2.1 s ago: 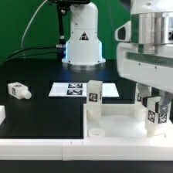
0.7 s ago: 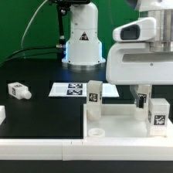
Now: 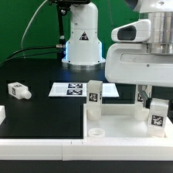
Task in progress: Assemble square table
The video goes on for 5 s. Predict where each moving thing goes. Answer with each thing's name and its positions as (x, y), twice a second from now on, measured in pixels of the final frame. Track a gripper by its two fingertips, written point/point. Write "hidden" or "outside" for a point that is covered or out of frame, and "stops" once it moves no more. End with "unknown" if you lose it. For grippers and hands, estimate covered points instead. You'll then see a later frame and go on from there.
white table leg: (158, 118) (159, 119) (158, 119) (158, 119) (158, 119) (158, 119) (158, 119) (158, 119) (156, 119) (152, 118) (152, 118)
white square tabletop: (127, 123) (127, 123) (127, 123) (127, 123) (127, 123) (127, 123) (127, 123) (127, 123) (125, 123) (122, 122) (122, 122)
gripper: (152, 108)/(168, 110) (157, 106)/(166, 111) (160, 106)/(165, 111) (149, 103)/outside (143, 106)/outside (148, 107)/outside (154, 106)/(168, 109) (159, 105)/(165, 110) (160, 106)/(157, 110) (158, 104)/(154, 110) (150, 89)/(150, 94)

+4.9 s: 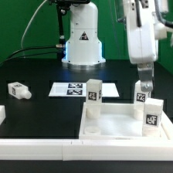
gripper: (150, 89)/(149, 93) (149, 90)/(149, 94) (120, 72)/(129, 70) (105, 72)/(127, 69) (79, 66)/(102, 62) (50, 67)/(69, 64) (47, 68)/(71, 65) (37, 69)/(65, 67) (39, 72)/(67, 69) (36, 74)/(65, 70) (22, 81)/(48, 78)

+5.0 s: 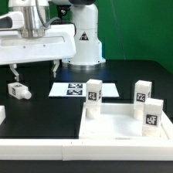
white table leg: (19, 91) (19, 91) (19, 91) (22, 90) (30, 89) (38, 88) (43, 87) (46, 86) (38, 85) (41, 88) (48, 94)
gripper: (22, 81)/(48, 78) (17, 84)/(42, 81) (11, 84)/(36, 82) (8, 89)/(30, 85) (15, 88)/(24, 86) (33, 87)/(40, 84) (39, 86)/(40, 83) (43, 87)/(39, 83) (36, 86)/(30, 83) (44, 91)/(37, 87) (47, 95)/(40, 91)

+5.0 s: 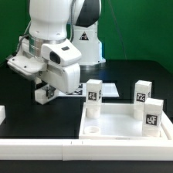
gripper: (47, 95)/(40, 91) (50, 98)/(35, 87) (48, 92)/(43, 81) (41, 91)/(48, 81) (36, 90)/(57, 84) (36, 85)/(60, 86) (35, 86)/(56, 90) (38, 86)/(53, 90) (42, 84)/(56, 90) (42, 92)/(56, 98) (47, 96)/(53, 99)

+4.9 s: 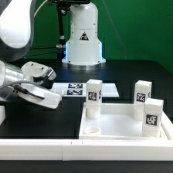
white table leg: (152, 118) (152, 118) (152, 118) (152, 118) (152, 118) (152, 118) (152, 118) (152, 118) (152, 118) (153, 115) (153, 114)
white table leg: (51, 96) (51, 88) (54, 82) (62, 80) (69, 78) (77, 82) (77, 92) (84, 101) (91, 107) (95, 112) (96, 113)
white table leg: (142, 99) (142, 99) (142, 99) (142, 99) (142, 99) (142, 99) (142, 99) (142, 99) (142, 99) (140, 97) (138, 97)
gripper: (45, 95)/(55, 99) (45, 84)/(51, 85) (44, 82)/(52, 83) (43, 79)/(54, 78) (67, 71)/(81, 70) (72, 75)/(87, 74) (70, 83)/(86, 83) (79, 94)/(94, 94) (85, 100)/(100, 101) (89, 107)/(104, 107) (89, 107)/(105, 108)

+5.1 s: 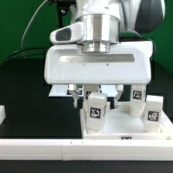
white table leg: (153, 114) (153, 114) (153, 114) (154, 114) (154, 115) (154, 115) (154, 115) (154, 115) (155, 116) (155, 117) (156, 118)
white table leg: (96, 113) (96, 113) (96, 113) (96, 114) (98, 115) (98, 115) (98, 115) (97, 116) (96, 116) (97, 116) (97, 117)
white square tabletop: (122, 121) (122, 121) (122, 121) (122, 121) (121, 122) (121, 122) (121, 122) (121, 122) (122, 122) (123, 123) (125, 123)
white table leg: (138, 96) (138, 96) (138, 96) (138, 97) (136, 97) (136, 98) (136, 98) (136, 98) (136, 98) (139, 98) (141, 99)
gripper: (84, 108)/(108, 108) (76, 103)/(110, 103) (82, 104)/(108, 105) (89, 104)/(101, 107) (94, 105)/(97, 109) (88, 104)/(111, 108) (79, 107)/(114, 106) (90, 107)/(108, 107) (89, 106)/(99, 110) (93, 105)/(98, 110) (87, 103)/(114, 108)

